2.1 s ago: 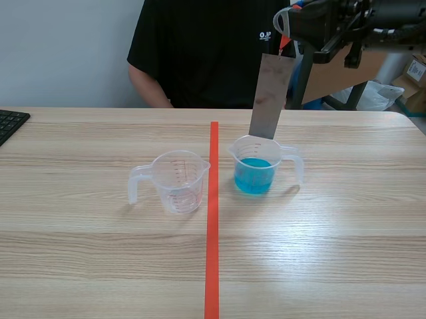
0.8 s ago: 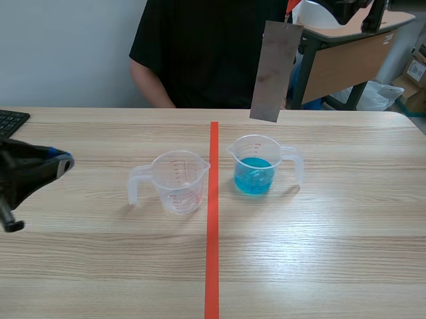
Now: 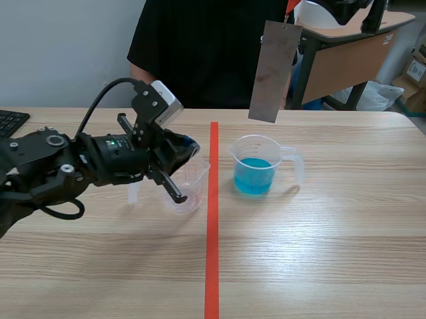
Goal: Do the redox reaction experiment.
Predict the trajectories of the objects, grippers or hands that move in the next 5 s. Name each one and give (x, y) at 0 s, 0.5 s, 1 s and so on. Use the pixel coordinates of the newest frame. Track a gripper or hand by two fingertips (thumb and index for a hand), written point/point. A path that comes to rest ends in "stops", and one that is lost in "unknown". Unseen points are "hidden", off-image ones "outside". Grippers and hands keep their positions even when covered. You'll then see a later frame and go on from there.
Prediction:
metal strip with red tab: (274, 69) (274, 69) (274, 69) (274, 69) (274, 69) (274, 69) (274, 70) (274, 70) (267, 71) (227, 78) (174, 94)
robot's left gripper: (195, 146)/(195, 146) (225, 121)/(225, 121) (231, 116)/(231, 116) (235, 114)/(235, 114) (238, 115)/(238, 115) (239, 114)/(239, 114) (233, 113)/(233, 113) (124, 126)/(124, 126) outside outside outside
robot's right gripper: outside outside outside outside outside outside outside outside outside outside (138, 7)/(140, 6)

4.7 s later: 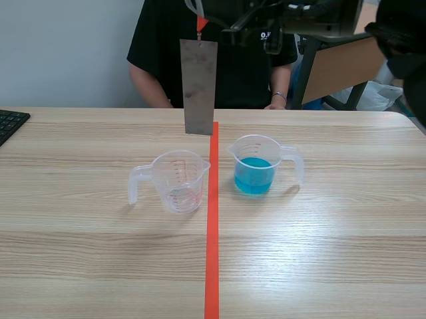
metal strip with red tab: (199, 84) (157, 101) (160, 116) (161, 133) (162, 149) (164, 151) (166, 130) (170, 125) (180, 144) (187, 159) (186, 159)
clear empty measuring cup: (176, 181) (176, 181) (176, 181) (173, 188) (169, 194) (169, 194) (172, 184) (174, 181) (174, 181) (176, 181) (178, 181)
robot's right gripper: outside (133, 11)/(134, 10) (139, 34)/(140, 33) (140, 60)/(141, 59) (164, 87)/(165, 86) (163, 79)/(164, 79) (153, 49)/(153, 48) (154, 53)/(155, 52) (160, 74)/(161, 73) (173, 108)/(174, 107) (174, 111)/(176, 107)

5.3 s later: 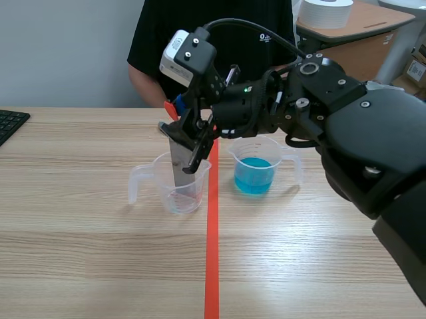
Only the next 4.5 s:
metal strip with red tab: (182, 158) (163, 186) stops
hand on the left: outside outside outside outside outside outside outside outside (148, 102)/(138, 107) (53, 122)/(32, 126)
robot's left gripper: outside outside outside outside outside outside outside/(34, 188) outside/(49, 141) (1, 110)/(57, 154) (1, 110)/(57, 154)
robot's right gripper: (158, 125)/(168, 109) (81, 153)/(119, 102) (129, 123)/(169, 87) (224, 147)/(261, 109) (250, 227)/(292, 161) (278, 265)/(325, 176) (283, 253)/(332, 170) stops

